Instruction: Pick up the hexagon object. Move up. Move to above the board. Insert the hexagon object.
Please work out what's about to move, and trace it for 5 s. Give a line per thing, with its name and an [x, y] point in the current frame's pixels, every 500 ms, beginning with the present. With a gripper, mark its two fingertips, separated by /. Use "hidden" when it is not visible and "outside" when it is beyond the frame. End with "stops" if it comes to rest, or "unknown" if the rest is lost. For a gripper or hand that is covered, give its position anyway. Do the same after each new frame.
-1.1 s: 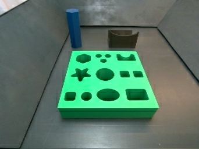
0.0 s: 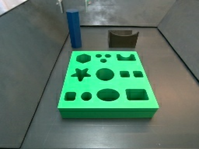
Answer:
blue hexagonal peg: [74, 29] [74, 29] [74, 28] [73, 26] [72, 21] [72, 12] [72, 8] [74, 5] [82, 6] [90, 7] [96, 9]
gripper: [86, 12]/[66, 13] [80, 23]/[69, 24] [80, 23]/[71, 24] [78, 23]/[69, 24] [77, 13]/[67, 14] [77, 2]/[67, 2] outside outside outside outside outside

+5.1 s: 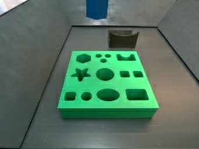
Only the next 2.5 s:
blue hexagonal peg: [97, 9] [96, 12] [91, 20] [86, 27] [81, 33] [80, 38]
gripper: outside outside outside [96, 18]/[82, 18] [87, 28]/[74, 28] [87, 29]/[74, 29]

